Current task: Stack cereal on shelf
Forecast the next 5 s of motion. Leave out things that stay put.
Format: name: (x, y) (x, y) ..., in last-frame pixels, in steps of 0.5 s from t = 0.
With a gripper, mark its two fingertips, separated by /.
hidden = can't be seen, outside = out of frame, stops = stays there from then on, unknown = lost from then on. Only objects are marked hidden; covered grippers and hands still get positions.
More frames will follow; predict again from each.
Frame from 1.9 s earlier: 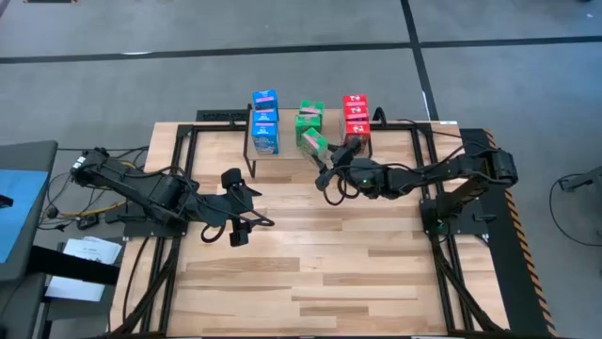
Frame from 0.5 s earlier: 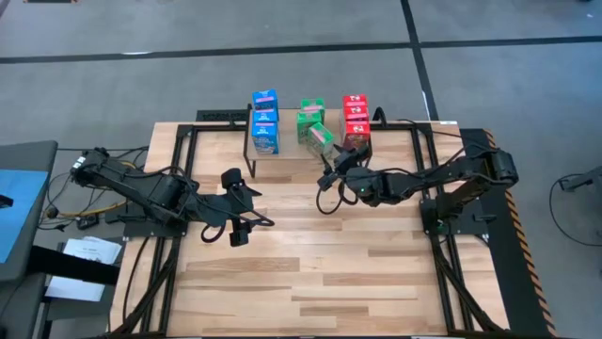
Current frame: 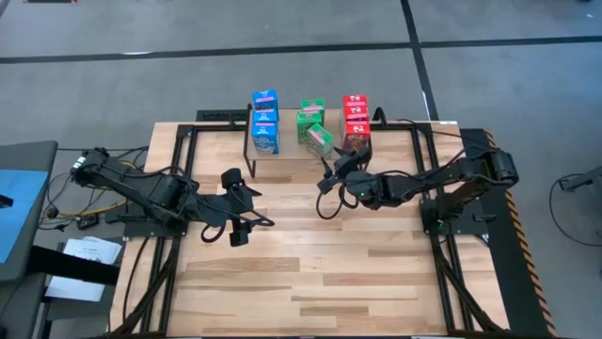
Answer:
robot's right gripper: (321, 158)/(335, 148) (321, 163)/(335, 153) (314, 169)/(327, 158) (311, 166)/(323, 155) (315, 161)/(328, 151) (307, 178)/(317, 164) (308, 168)/(318, 154) (313, 160)/(325, 148) (315, 159)/(328, 148) (323, 156)/(338, 147) (321, 151)/(335, 141)

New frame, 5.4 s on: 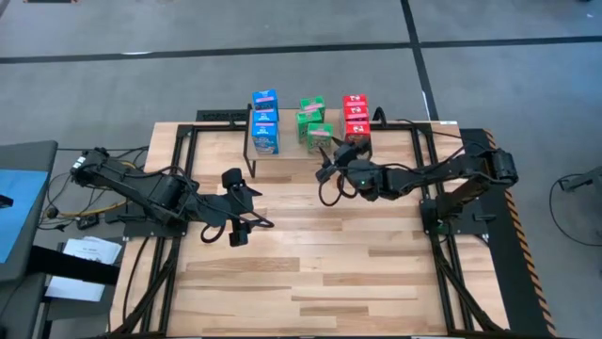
robot's right gripper: (319, 148)/(333, 138) (318, 147)/(332, 137) (316, 146)/(329, 136) (314, 145)/(326, 135) (315, 144)/(327, 134) (315, 158)/(328, 146) (308, 166)/(317, 151) (309, 160)/(319, 146) (311, 157)/(321, 144) (311, 158)/(322, 144) (316, 172)/(325, 155)

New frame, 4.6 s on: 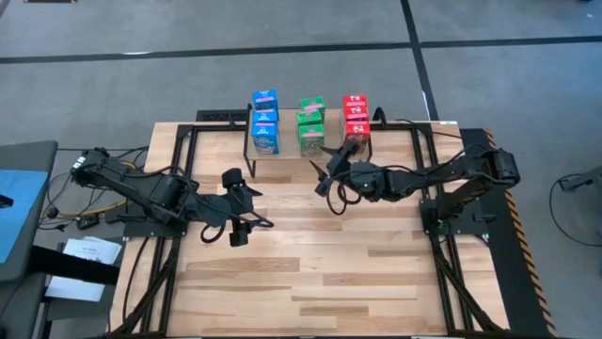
robot's left gripper: (263, 195)/(266, 218) (250, 193)/(252, 217) (236, 197)/(237, 221) (229, 206)/(225, 228) (229, 210)/(225, 231) (231, 201)/(231, 222) (230, 197)/(231, 217) (230, 198)/(231, 218) (231, 209)/(229, 230) stops
robot's right gripper: (310, 161)/(321, 147) (325, 171)/(334, 154) (366, 190)/(369, 169) (369, 202)/(372, 183) (369, 210)/(370, 195) (369, 209)/(371, 193) (382, 202)/(384, 185) (385, 223)/(383, 206) stops

